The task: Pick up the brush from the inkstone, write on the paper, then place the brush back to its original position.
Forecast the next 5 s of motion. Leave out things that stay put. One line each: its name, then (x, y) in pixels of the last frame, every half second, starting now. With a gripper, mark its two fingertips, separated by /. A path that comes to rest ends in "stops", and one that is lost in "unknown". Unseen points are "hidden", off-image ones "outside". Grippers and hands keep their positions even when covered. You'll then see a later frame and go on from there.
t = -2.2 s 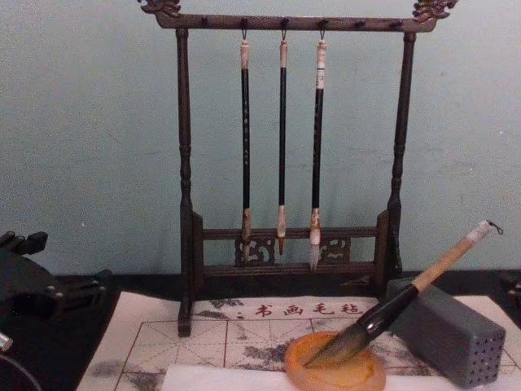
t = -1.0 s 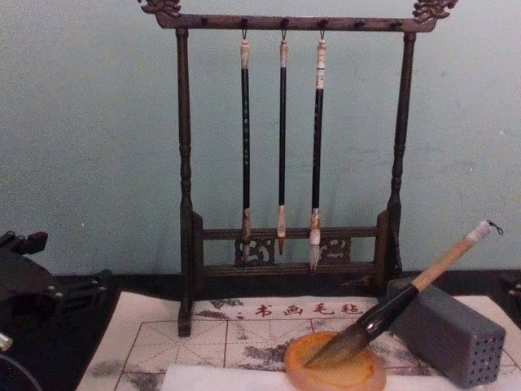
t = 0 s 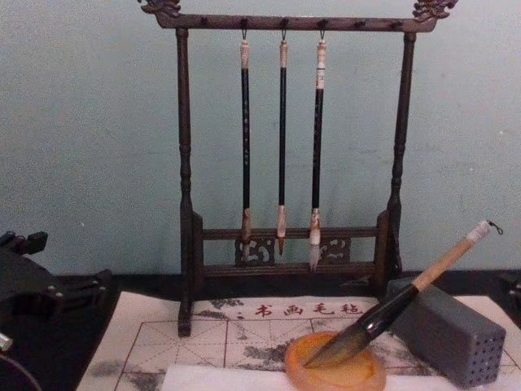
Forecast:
robot's right gripper: (506, 278)/outside (508, 275)/outside (493, 269)/outside (478, 246)/outside (459, 247)/(504, 282) (441, 237)/(481, 277) (428, 232)/(465, 275) (422, 228)/(458, 271) (419, 231)/(456, 274) (420, 230)/(457, 273) (426, 239)/(448, 265)

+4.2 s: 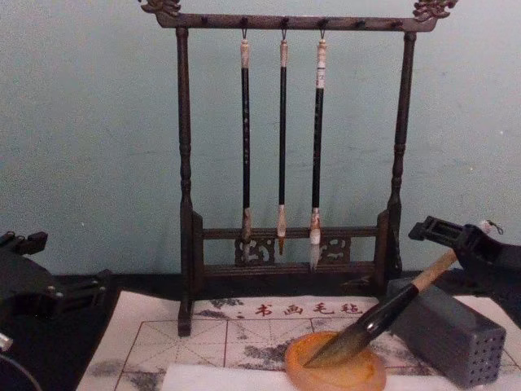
large calligraphy brush with wooden handle: (396, 301) (396, 300) (396, 299) (396, 298) (395, 295) (392, 275) (389, 256) (388, 263) (394, 254) (402, 242) (408, 232)
robot's right gripper: (419, 231)/(456, 273) (421, 233)/(454, 271) (430, 243)/(446, 261) (435, 248)/(443, 257) (435, 245)/(443, 254) (426, 218)/(434, 227) (420, 197)/(428, 205) (418, 205)/(427, 212) (422, 201)/(431, 208) (431, 187)/(440, 194) (437, 169)/(447, 175)

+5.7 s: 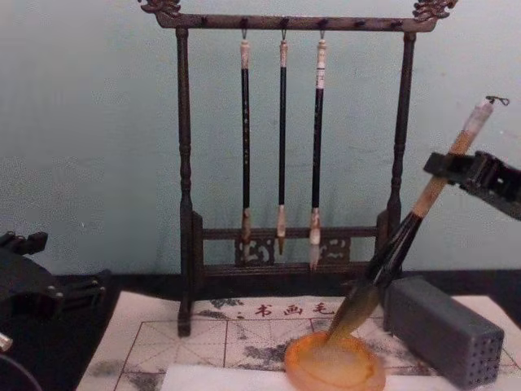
large calligraphy brush with wooden handle: (407, 227) (381, 247) (354, 267) (339, 293) (323, 311) (313, 322) (305, 323) (303, 328) (306, 329) (319, 323) (332, 317)
robot's right gripper: (434, 162)/(444, 168) (404, 174)/(413, 179) (362, 187)/(372, 190) (346, 217)/(356, 218) (329, 234)/(340, 234) (318, 243)/(329, 243) (311, 245)/(322, 245) (307, 252)/(319, 252) (310, 254)/(321, 253) (320, 250)/(331, 249) (331, 245)/(342, 244)

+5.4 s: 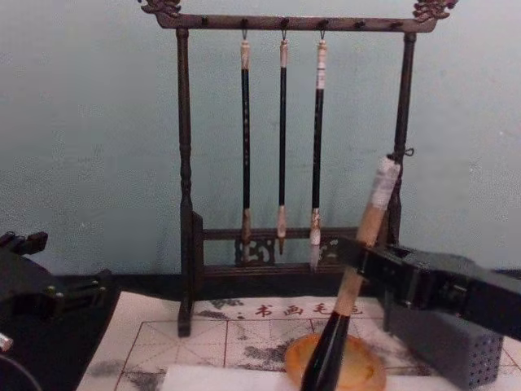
large calligraphy brush with wooden handle: (342, 313) (353, 310) (366, 306) (374, 299) (387, 250) (403, 222) (408, 229) (405, 245) (402, 261) (400, 272) (400, 280)
robot's right gripper: (346, 243)/(357, 242) (357, 240)/(369, 239) (371, 239)/(382, 238) (379, 237)/(390, 236) (396, 185)/(406, 187) (432, 142)/(441, 148) (442, 175)/(451, 182) (440, 200)/(449, 208) (439, 208)/(448, 217) (439, 218)/(448, 228) (442, 229)/(451, 239)

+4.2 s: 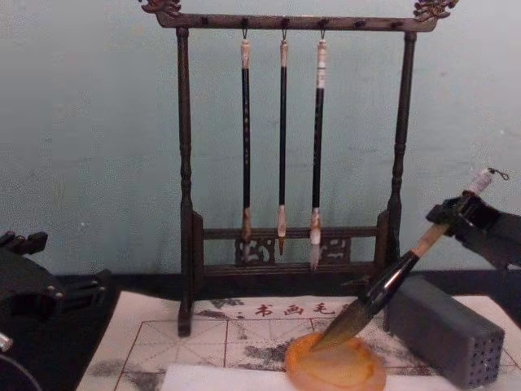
large calligraphy brush with wooden handle: (401, 268) (400, 275) (399, 282) (398, 288) (397, 292) (398, 293) (400, 297) (402, 301) stops
robot's right gripper: (439, 213)/(447, 223) (442, 224)/(450, 234) (442, 230)/(451, 240) (441, 237)/(449, 247) (441, 242)/(449, 252) (442, 245)/(451, 255) (437, 239)/(454, 259) (427, 227)/(463, 269) (426, 224)/(467, 271) (450, 228)/(493, 275) (477, 244)/outside

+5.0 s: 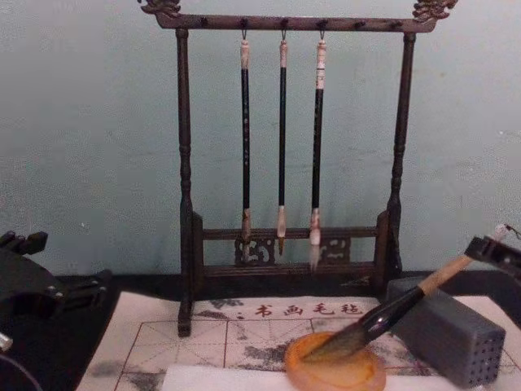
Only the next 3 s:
robot's right gripper: (477, 244)/outside (461, 277)/outside (454, 317)/outside stops

